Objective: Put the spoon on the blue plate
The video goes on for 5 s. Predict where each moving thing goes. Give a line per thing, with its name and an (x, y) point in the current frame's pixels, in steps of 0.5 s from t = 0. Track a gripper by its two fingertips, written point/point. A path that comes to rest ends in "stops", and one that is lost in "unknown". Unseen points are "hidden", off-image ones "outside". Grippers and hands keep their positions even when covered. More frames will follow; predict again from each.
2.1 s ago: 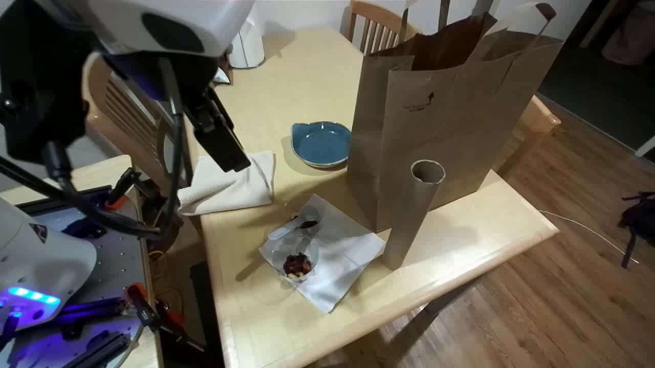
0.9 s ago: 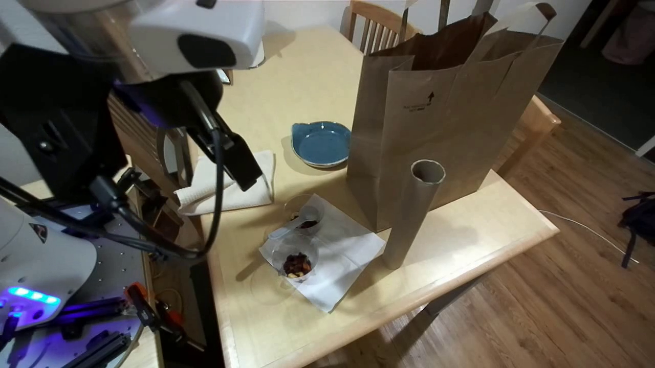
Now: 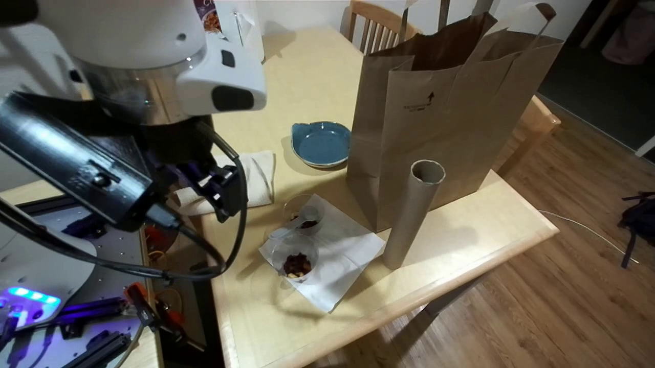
gripper: (223, 218)/(174, 186) (224, 237)/(169, 211) (238, 228)/(182, 207) (262, 221)/(201, 221) (273, 205)/(215, 214) (278, 176)/(231, 201) (271, 178)/(227, 206) (269, 203)/(230, 238) (278, 221)/(240, 259) (274, 185)/(246, 225) (272, 182)/(246, 223)

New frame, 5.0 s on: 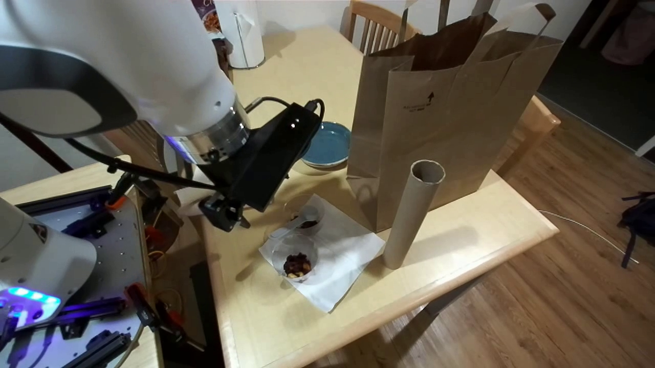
gripper: (272, 182)/(246, 223) (288, 154)/(271, 195) (301, 167)/(279, 209) (295, 165)/(276, 206) (296, 174)/(281, 219) (298, 173)/(285, 219) (288, 192)/(278, 238) (287, 193)/(277, 239) (284, 204)/(272, 251) (282, 213)/(273, 248) (280, 221)/(277, 234)

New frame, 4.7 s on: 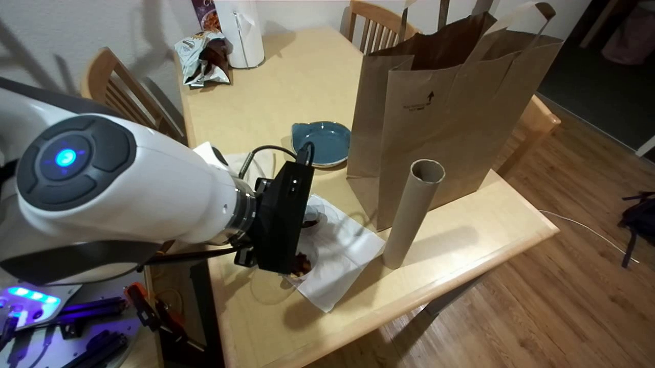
gray plastic measuring spoon: (296, 223) (298, 222) (300, 208) (301, 171) (307, 153) (331, 144) (334, 131) (303, 122) (284, 130) (275, 149) (268, 161)
gripper: (281, 216)/(274, 242) (280, 223)/(279, 228) (285, 204)/(285, 208) (291, 163)/(291, 167) (301, 139)/(302, 142) (330, 130)/(332, 132) (348, 84)/(350, 85) (302, 96)/(303, 96) (290, 94)/(291, 94) (277, 131)/(278, 132) (276, 130)/(277, 131)

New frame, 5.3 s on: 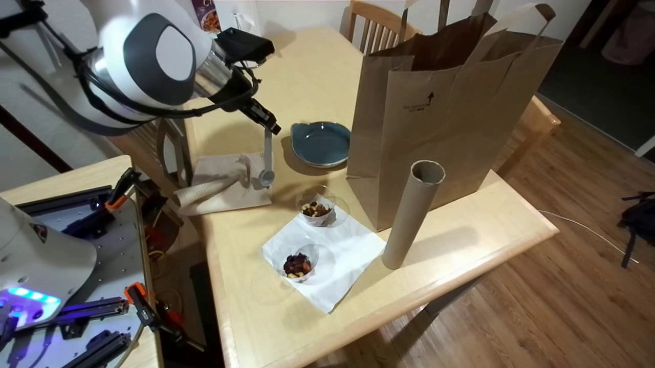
gray plastic measuring spoon: (268, 160) (299, 120) (316, 63) (312, 67) (303, 82) (304, 104) (317, 123) (330, 139) stops
gripper: (276, 130)/(277, 131) (301, 91)/(302, 92) (315, 22)/(316, 22) (303, 31)/(305, 31) (297, 50)/(299, 50) (300, 72)/(302, 72) (315, 96)/(317, 96) (329, 116)/(339, 116) (327, 112)/(351, 115) (313, 101)/(342, 107) (263, 111)/(291, 121)

